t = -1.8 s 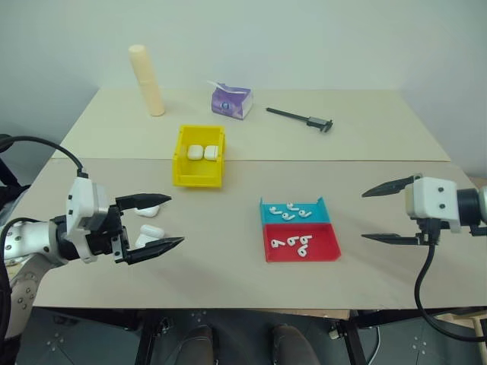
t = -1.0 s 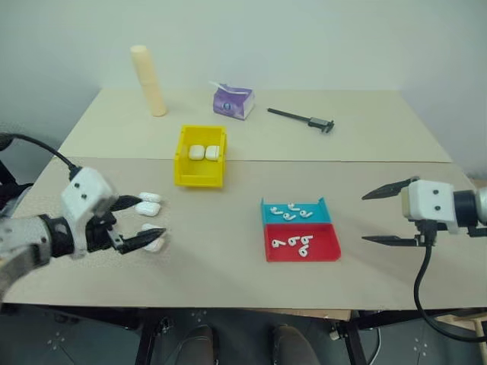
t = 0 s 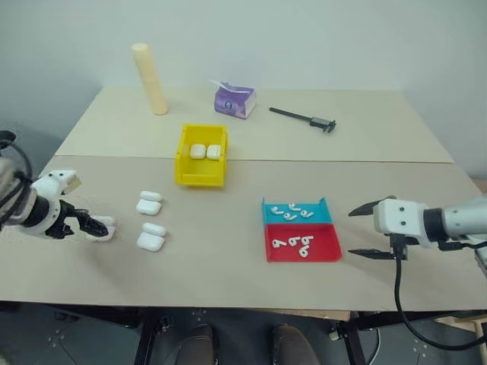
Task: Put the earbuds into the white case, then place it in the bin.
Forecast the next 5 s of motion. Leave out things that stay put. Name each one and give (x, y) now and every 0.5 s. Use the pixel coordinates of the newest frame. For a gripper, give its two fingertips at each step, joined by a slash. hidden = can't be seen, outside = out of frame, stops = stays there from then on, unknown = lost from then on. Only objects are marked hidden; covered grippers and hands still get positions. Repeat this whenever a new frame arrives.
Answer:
white earbud charging case: (99, 230) (99, 230) (100, 229) (95, 217) (134, 194) (183, 202) (202, 221) (205, 227) stops
left gripper: (93, 218)/(108, 233) (98, 218)/(116, 233) (97, 219)/(116, 234) (90, 209)/(110, 227) (128, 187)/(149, 209) (177, 191)/(199, 219) (198, 209)/(217, 238) (201, 214)/(218, 242) stops
right gripper: (348, 215)/(348, 251) (348, 220)/(347, 255) (350, 221)/(349, 256) (357, 216)/(356, 252) (346, 211)/(354, 250) (319, 220)/(331, 249) (302, 233)/(314, 253) (297, 240)/(309, 256) (296, 244)/(306, 256) stops

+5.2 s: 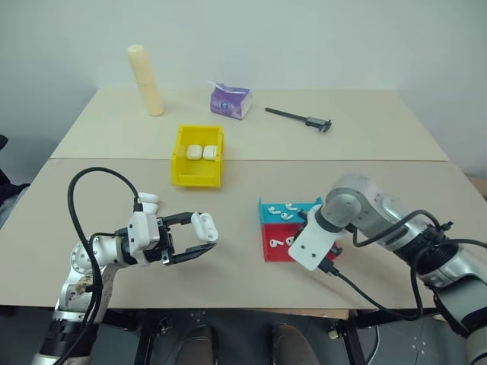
white earbud charging case: (204, 227) (207, 221) (211, 212) (219, 211) (229, 220) (239, 229) (240, 230) (238, 229) (228, 241) (224, 249) (220, 256)
white earbud: hidden hidden (293, 235) (288, 220) (270, 218) (252, 215) (245, 217) (243, 221) (231, 233) (226, 241) (221, 248)
left gripper: (199, 215)/(217, 243) (202, 209)/(222, 238) (206, 201)/(228, 230) (214, 199)/(236, 232) (225, 205)/(244, 242) (236, 211)/(253, 253) (237, 212)/(252, 253) (236, 213)/(250, 251) (225, 227)/(237, 260) (221, 235)/(233, 266) (217, 243)/(229, 272)
right gripper: (298, 246)/(304, 255) (295, 240)/(301, 249) (293, 232)/(297, 243) (284, 214)/(288, 226) (266, 211)/(269, 225) (248, 208)/(249, 223) (246, 212)/(248, 230) (253, 218)/(256, 242) (273, 205)/(276, 226) (285, 207)/(290, 222) (295, 208)/(301, 218)

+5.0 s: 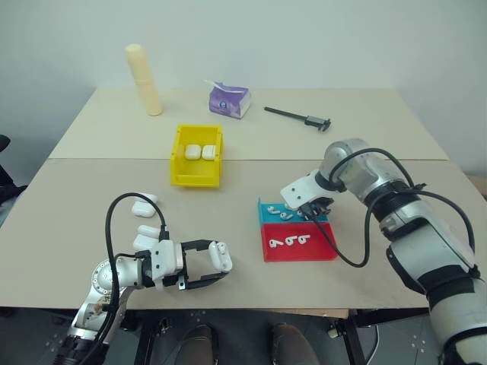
white earbud charging case: (220, 256) (219, 257) (218, 257) (218, 257) (231, 228) (251, 205) (255, 205) (255, 206) (264, 205) (275, 203) (287, 202)
white earbud: (221, 248) (221, 249) (221, 249) (221, 249) (234, 219) (255, 195) (259, 195) (258, 196) hidden hidden hidden
white earbud: (304, 214) (304, 214) (302, 214) (302, 213) (303, 188) (317, 152) (279, 187) (268, 206) hidden hidden hidden
left gripper: (217, 243)/(229, 272) (216, 243)/(228, 272) (216, 243)/(228, 272) (216, 243)/(228, 272) (228, 214)/(242, 246) (247, 189)/(266, 227) (250, 190)/(269, 228) (250, 191)/(269, 227) (260, 190)/(277, 225) (271, 188)/(287, 222) (283, 186)/(298, 218)
right gripper: (295, 208)/(301, 218) (296, 208)/(301, 218) (297, 209)/(301, 217) (297, 208)/(301, 217) (300, 183)/(302, 194) (315, 145)/(309, 160) (277, 181)/(271, 195) (268, 199)/(262, 214) (264, 199)/(260, 211) (263, 196)/(261, 205) (261, 193)/(261, 198)

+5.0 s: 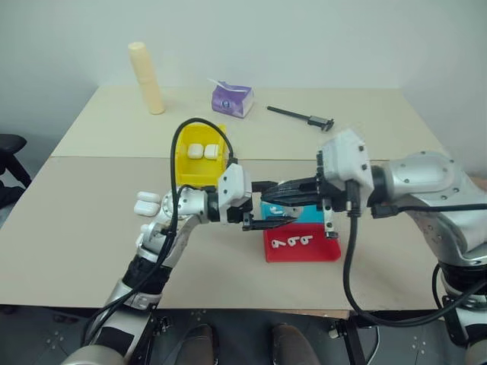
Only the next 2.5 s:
white earbud charging case: (287, 202) (285, 202) (265, 171) (211, 120) (205, 157) (202, 167)
left gripper: (283, 186)/(298, 218) (281, 186)/(294, 219) (258, 160)/(274, 187) (200, 112)/(226, 119) (197, 142)/(223, 149) (197, 148)/(222, 170)
right gripper: (261, 193)/(261, 198) (269, 190)/(269, 195) (278, 179)/(278, 184) (294, 172)/(294, 175) (304, 188)/(304, 191) (317, 204)/(317, 208)

